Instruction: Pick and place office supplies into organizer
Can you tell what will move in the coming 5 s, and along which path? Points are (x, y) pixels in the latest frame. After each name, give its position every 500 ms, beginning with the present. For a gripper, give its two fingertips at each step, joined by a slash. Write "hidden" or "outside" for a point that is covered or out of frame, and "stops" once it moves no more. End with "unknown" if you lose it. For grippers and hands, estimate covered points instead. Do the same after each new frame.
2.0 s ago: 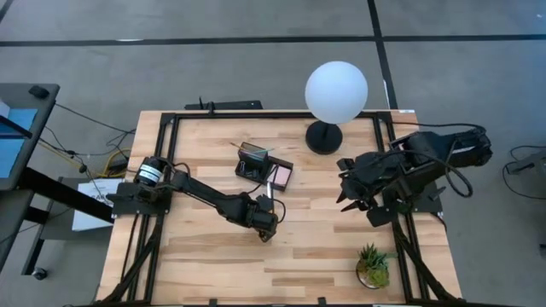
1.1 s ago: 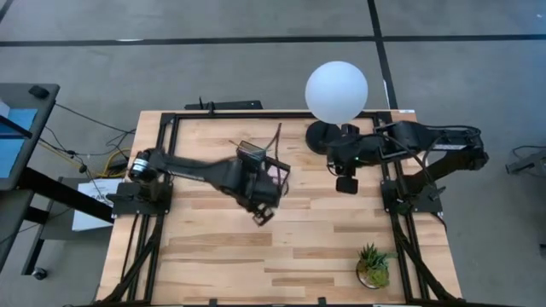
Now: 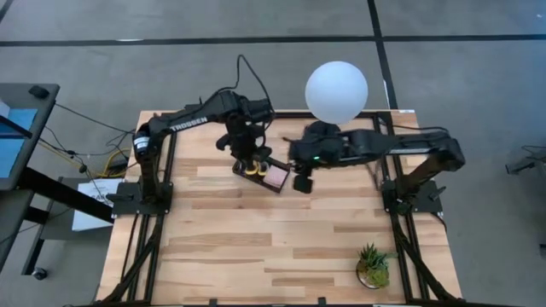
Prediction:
yellow-handled scissors: (255, 165) (246, 169) (250, 164) (252, 164) (252, 164) (251, 166) (265, 203) stops
black desk organizer: (260, 167) (253, 165) stops
robot's left gripper: (250, 170)/(250, 170) (238, 176)/(238, 177) (245, 168)/(245, 168) (245, 171)/(245, 171) (245, 169)/(246, 169) (242, 164)/(245, 164) (237, 157)/(244, 158) (246, 172)/(251, 176) (248, 217)/(255, 222) (252, 221)/(258, 224) (258, 214)/(265, 217)
robot's right gripper: (289, 165)/(290, 158) (257, 172)/(260, 166) (275, 153)/(279, 147) (281, 153)/(286, 147) (281, 153)/(286, 147) (281, 153)/(286, 147) (279, 153)/(284, 147) (300, 153)/(306, 149) (336, 154)/(341, 149) (335, 146)/(340, 141) (341, 135)/(345, 130)

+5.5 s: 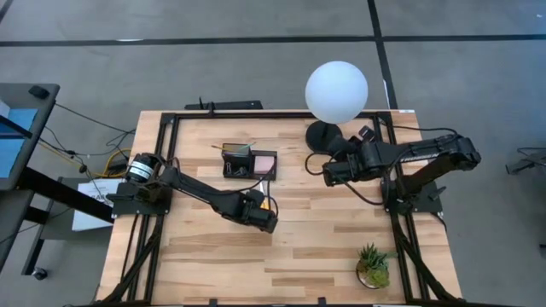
yellow-handled scissors: (265, 206) (266, 206) (267, 205) (267, 204) (268, 206) (269, 209) (265, 208) (261, 208) (258, 202) (256, 192) (258, 173)
robot's left gripper: (256, 216)/(262, 219) (253, 215)/(259, 217) (259, 215)/(265, 217) (256, 213)/(262, 214) (254, 215)/(260, 217) (264, 213)/(268, 215) (263, 219)/(271, 222) (251, 213)/(255, 215) (246, 207)/(247, 207) (244, 199)/(244, 199) (246, 171)/(246, 171)

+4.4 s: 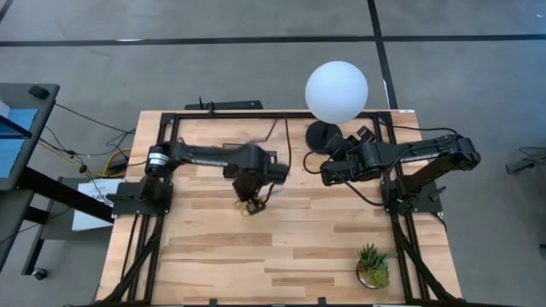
yellow-handled scissors: (255, 196) (258, 177) (257, 162) (261, 156) (264, 152) (264, 152) (264, 151) (265, 148) (265, 148) (268, 148) (270, 151)
robot's left gripper: (238, 200)/(238, 200) (246, 176)/(247, 176) (245, 166)/(245, 166) (250, 154)/(250, 154) (250, 152)/(250, 152) (252, 153)/(252, 153) (253, 153)/(253, 153) (254, 152)/(254, 152) stops
robot's right gripper: (337, 145)/(342, 140) (337, 144)/(342, 139) (330, 143)/(335, 138) (294, 166)/(296, 159) (285, 177)/(284, 168) (267, 164)/(266, 158) (265, 166)/(263, 160) (261, 166)/(259, 160) (261, 168)/(259, 162) (262, 166)/(260, 160) (260, 167)/(259, 165)

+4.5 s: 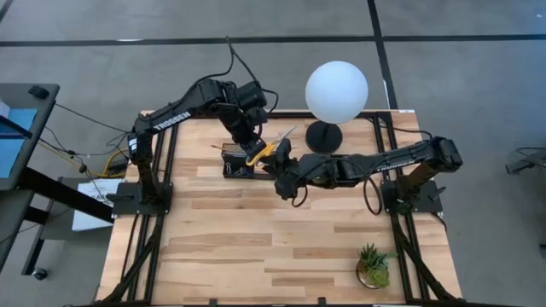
yellow-handled scissors: (268, 148) (270, 151) (271, 153) (261, 148) (243, 140) (233, 139) (233, 143) (232, 147) (233, 150) (235, 151) (240, 154)
robot's left gripper: (257, 152)/(257, 152) (257, 154)/(257, 154) (262, 149)/(264, 151) (254, 107)/(257, 109) (201, 68)/(204, 70) (198, 75)/(202, 78) (198, 79)/(202, 82) (204, 84)/(207, 87) (208, 87)/(212, 91) stops
robot's right gripper: (262, 166)/(260, 160) (260, 167)/(259, 165) (260, 164)/(260, 163) (259, 141)/(259, 139) (240, 131)/(240, 129) (231, 127)/(231, 125) (226, 128)/(226, 127) (224, 136)/(224, 135) (225, 141)/(225, 140) (228, 144)/(228, 143) (227, 146)/(229, 139)

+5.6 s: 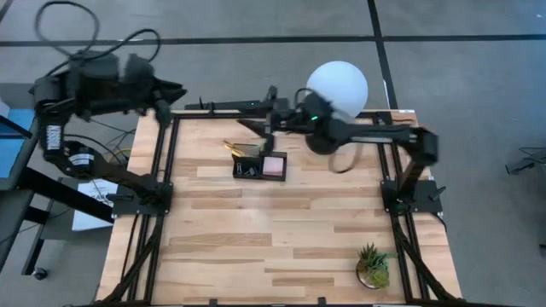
robot's left gripper: (187, 86)/(190, 90) (143, 109)/(145, 113) (175, 144)/(173, 149) (180, 143)/(180, 147) (192, 149)/(192, 153) (190, 147)/(190, 152) (204, 159)/(203, 163) (212, 172)/(212, 175) stops
robot's right gripper: (236, 119)/(237, 110) (317, 138)/(316, 129) (319, 166)/(317, 158) (341, 165)/(339, 157) (347, 166)/(345, 159) (350, 167)/(349, 159) (347, 158)/(348, 152) stops

